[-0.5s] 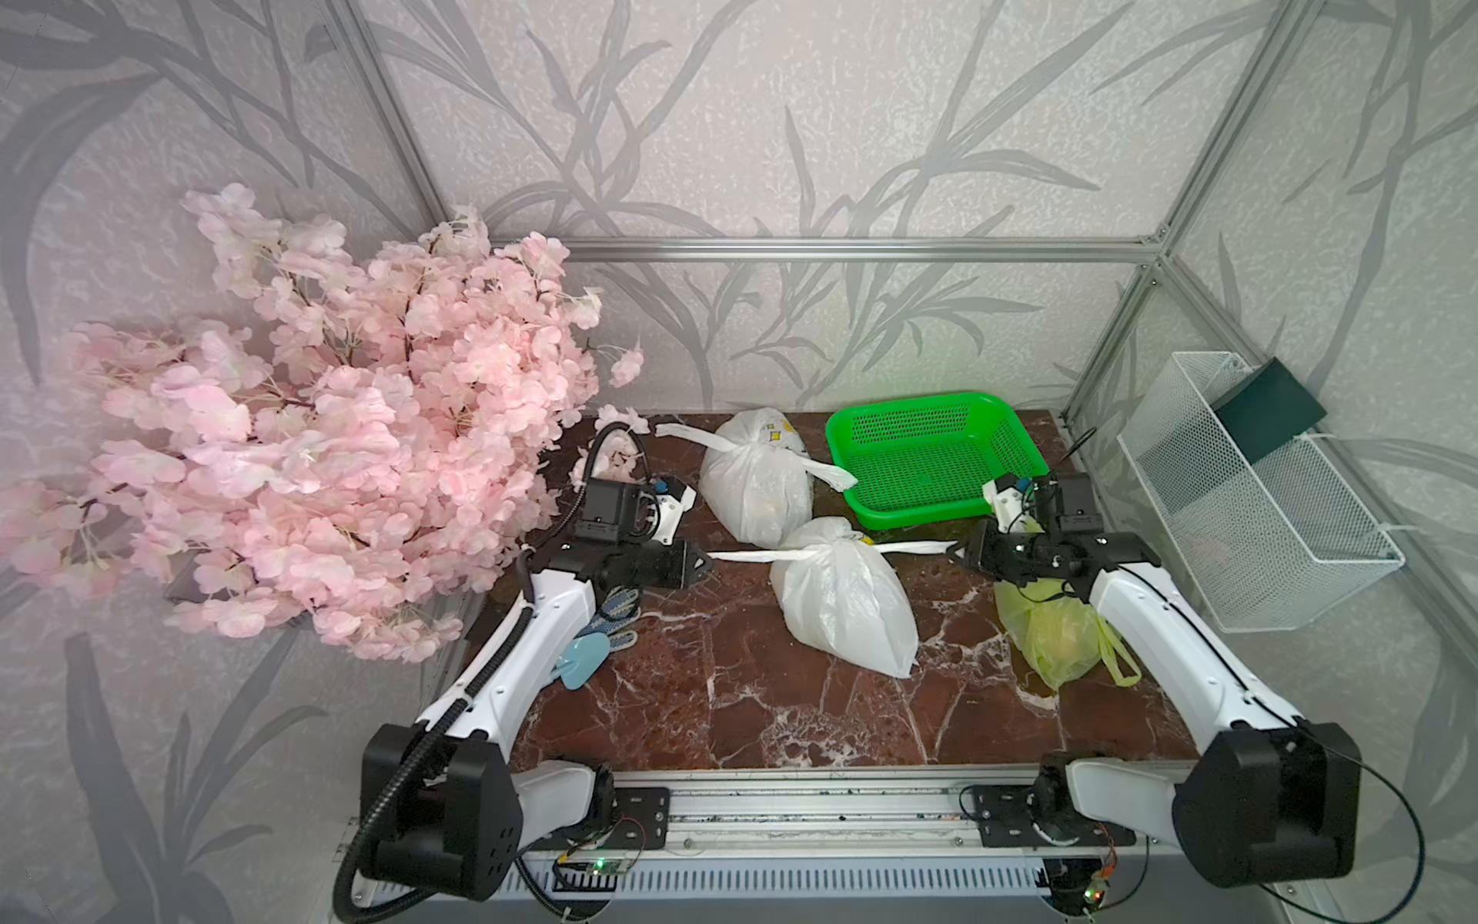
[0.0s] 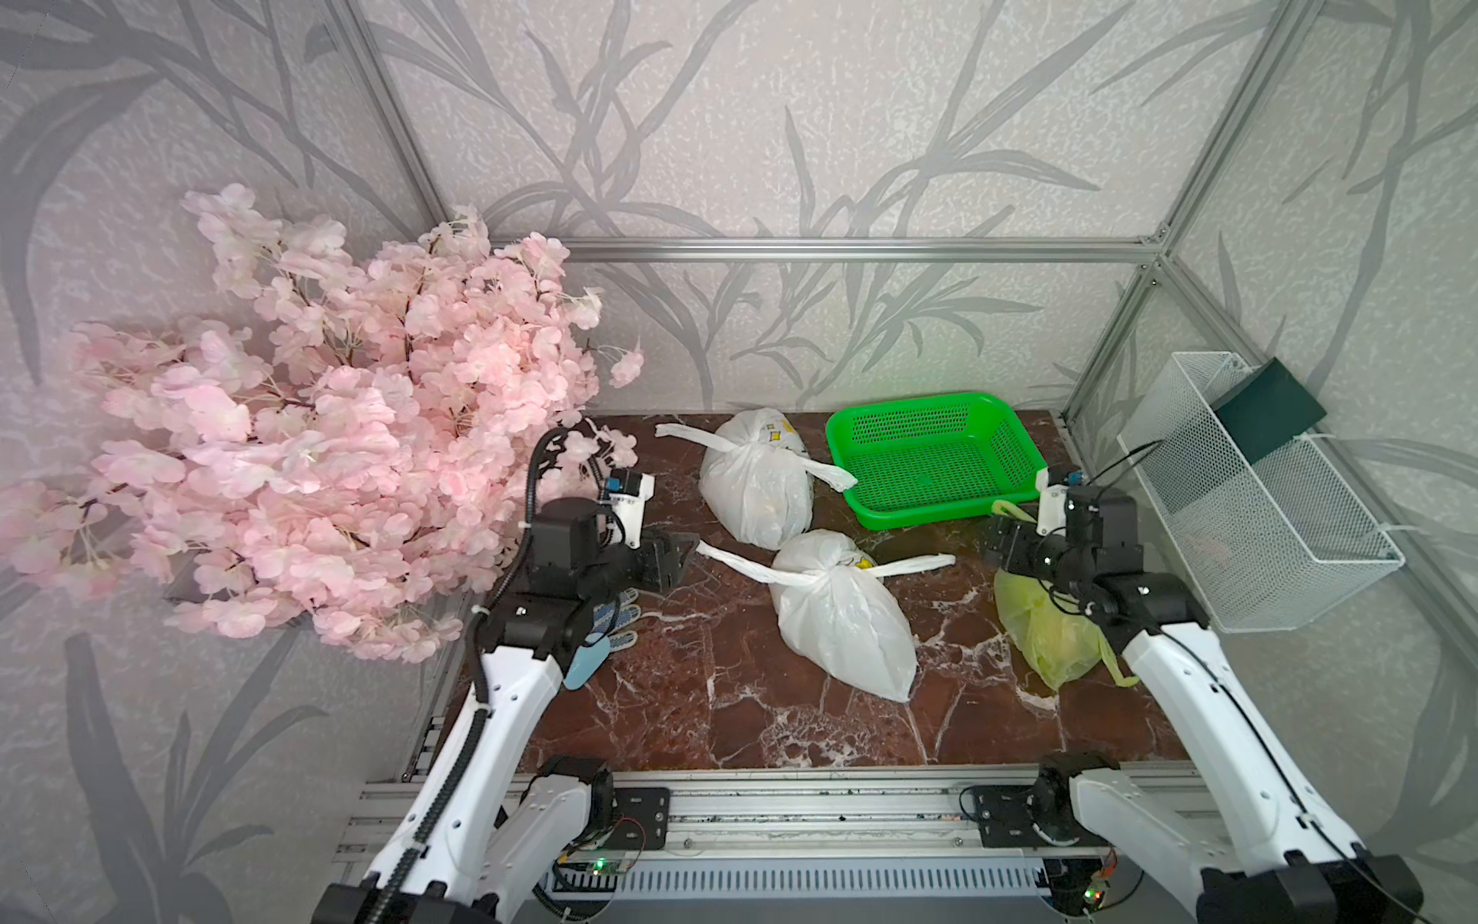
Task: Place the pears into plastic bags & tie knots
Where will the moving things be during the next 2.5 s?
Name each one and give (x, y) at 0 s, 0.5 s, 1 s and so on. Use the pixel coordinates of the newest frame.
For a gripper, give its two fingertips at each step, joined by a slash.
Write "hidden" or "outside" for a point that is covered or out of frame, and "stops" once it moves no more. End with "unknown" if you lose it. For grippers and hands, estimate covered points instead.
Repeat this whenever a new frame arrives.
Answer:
yellow-green plastic bag: (1058, 619) (1078, 591) stops
robot's left gripper: (666, 536)/(697, 541) (579, 550)/(629, 538) stops
robot's right gripper: (977, 530)/(1029, 541) (980, 550)/(1043, 554) (958, 554)/(1015, 552) (957, 542)/(1015, 540) stops

